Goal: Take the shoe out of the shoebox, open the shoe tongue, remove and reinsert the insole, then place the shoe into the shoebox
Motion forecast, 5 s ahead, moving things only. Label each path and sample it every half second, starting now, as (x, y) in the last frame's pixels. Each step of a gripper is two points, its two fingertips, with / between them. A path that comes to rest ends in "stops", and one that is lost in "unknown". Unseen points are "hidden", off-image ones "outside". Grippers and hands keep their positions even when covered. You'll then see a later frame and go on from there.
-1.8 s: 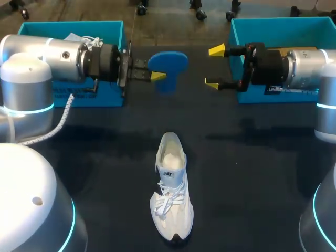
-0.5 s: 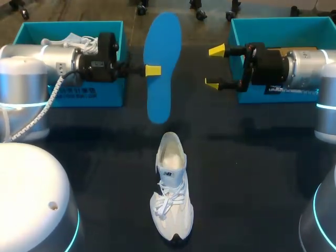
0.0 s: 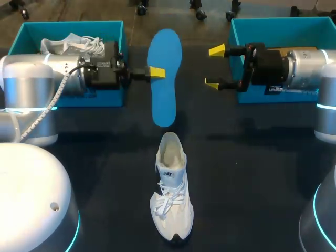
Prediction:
blue and black insole: (164, 77) (171, 82) (175, 83) stops
robot's left gripper: (164, 74)/(164, 74) (171, 77)/(171, 77) (175, 77)/(176, 76) stops
robot's right gripper: (209, 55)/(205, 80) (209, 55)/(205, 80) (207, 57)/(206, 82) (198, 40)/(208, 67) (180, 25)/(201, 51) (165, 23)/(194, 43) (160, 35)/(194, 46) (156, 32)/(189, 45) (168, 32)/(198, 50) (192, 41)/(215, 63) (201, 49)/(211, 76)

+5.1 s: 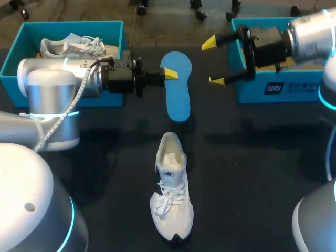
blue and black insole: (177, 85) (174, 72) (165, 58) (161, 57) (158, 61) (156, 65) (158, 73) (160, 81) (161, 86) (163, 87) (167, 86)
robot's left gripper: (177, 77)/(177, 77) (174, 69)/(174, 68) (163, 62)/(163, 62) (164, 60)/(164, 61) (158, 66)/(158, 67) (156, 68)/(156, 69) (158, 72)/(158, 73) (159, 76)/(159, 76) (159, 83)/(159, 83) (159, 82)/(159, 82) (167, 80)/(167, 80)
robot's right gripper: (202, 50)/(209, 78) (206, 55)/(203, 83) (205, 59)/(202, 87) (204, 56)/(203, 84) (204, 56)/(203, 83) (204, 56)/(203, 84) (204, 56)/(203, 83) (200, 66)/(198, 92) (193, 71)/(192, 96) (194, 74)/(192, 99) (183, 79)/(183, 104)

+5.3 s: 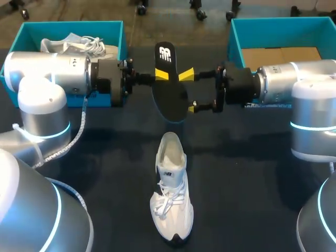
blue and black insole: (170, 85) (170, 85) (170, 84) (170, 84) (171, 84) (173, 84) (174, 85) (175, 84) stops
robot's left gripper: (167, 78)/(167, 79) (167, 78)/(167, 79) (168, 78)/(167, 78) (168, 76)/(168, 77) (168, 77)/(168, 77) (171, 77)/(171, 77) (172, 77)/(172, 78) (173, 77)/(173, 77) (173, 77)/(173, 77) (173, 77)/(173, 78) (167, 74)/(161, 90)
robot's right gripper: (179, 80)/(180, 104) (174, 79)/(176, 101) (172, 83)/(173, 94) (174, 85)/(175, 95) (174, 85)/(175, 95) (174, 87)/(175, 95) (174, 86)/(175, 94) (175, 86)/(175, 92) (174, 86)/(175, 91) (174, 88)/(174, 89) (177, 87)/(177, 88)

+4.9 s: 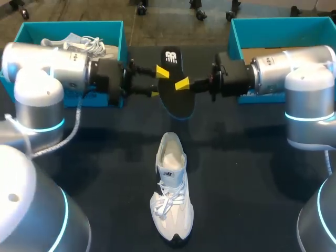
blue and black insole: (176, 85) (180, 85) (189, 76) (185, 71) (185, 73) (187, 79) (187, 87) (180, 93) (177, 98) (176, 100) (174, 102)
robot's left gripper: (168, 77)/(164, 90) (167, 72)/(159, 93) (156, 69)/(141, 93) (152, 75)/(135, 99) (144, 80)/(126, 105) (144, 101)/(130, 128) (143, 115)/(134, 142) (145, 120)/(137, 146) (144, 132)/(136, 157) (144, 136)/(139, 160) (146, 139)/(141, 163)
robot's right gripper: (176, 88)/(176, 89) (179, 87)/(179, 88) (189, 81)/(189, 82) (185, 78)/(185, 78) (182, 81)/(182, 81) (188, 90)/(188, 90) (188, 96)/(188, 96) (179, 105)/(179, 105) (177, 110)/(177, 110) (176, 112)/(177, 112) (174, 115)/(174, 114)

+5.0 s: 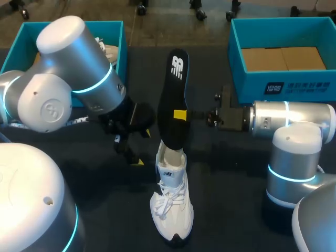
blue and black insole: (174, 102) (172, 103) (170, 107) (170, 112) (171, 116) (172, 121) (173, 126) (173, 131) (172, 136) (170, 140) (171, 140)
robot's left gripper: (146, 139)/(141, 163) (147, 147)/(143, 171) stops
robot's right gripper: (174, 115)/(174, 114) (172, 117)/(172, 116) (169, 118)/(169, 118) (167, 125)/(168, 125) (168, 130)/(168, 130) (171, 134)/(171, 133) (170, 137)/(170, 137) (172, 142)/(172, 142) (171, 152)/(171, 151) (169, 153)/(169, 152) (166, 148)/(167, 147)

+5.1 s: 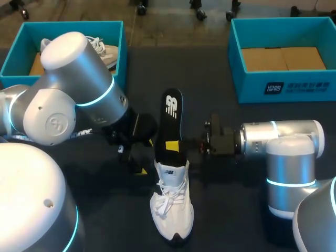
blue and black insole: (171, 140) (171, 140) (171, 149) (171, 152) (172, 151) (171, 157) (171, 163) (171, 163) (171, 170) (171, 175) (171, 174)
robot's right gripper: (166, 146)/(167, 145) (166, 136)/(166, 136) (166, 146)/(166, 146) (165, 151)/(166, 149) (164, 141)/(165, 140) (165, 144)/(165, 144) (164, 154)/(164, 154) (162, 147)/(164, 146) (164, 148)/(165, 148) (162, 156)/(163, 155) (164, 147)/(165, 147)

